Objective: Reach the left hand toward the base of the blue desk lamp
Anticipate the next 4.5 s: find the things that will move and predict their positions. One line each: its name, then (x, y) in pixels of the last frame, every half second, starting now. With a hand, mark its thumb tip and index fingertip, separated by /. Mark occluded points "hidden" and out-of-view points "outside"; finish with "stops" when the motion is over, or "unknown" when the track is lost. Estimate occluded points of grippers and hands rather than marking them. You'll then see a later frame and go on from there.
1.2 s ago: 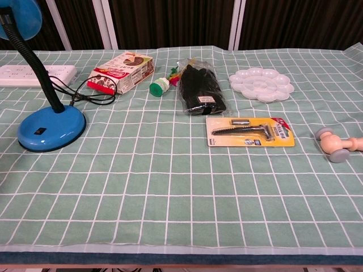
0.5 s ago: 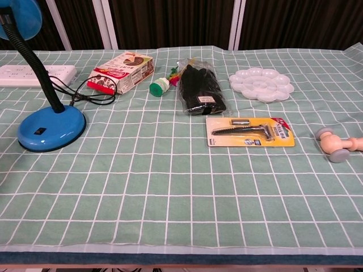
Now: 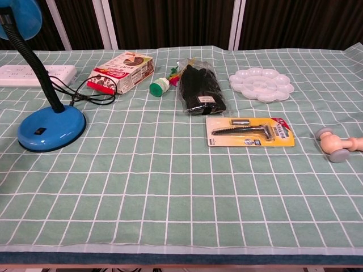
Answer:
left robot hand: outside outside outside (0, 140)/(14, 116) (0, 149)/(27, 125) (1, 150)/(34, 128) (4, 150)/(38, 129) (5, 152)/(40, 132) (4, 141)/(37, 125) (2, 124)/(30, 112)

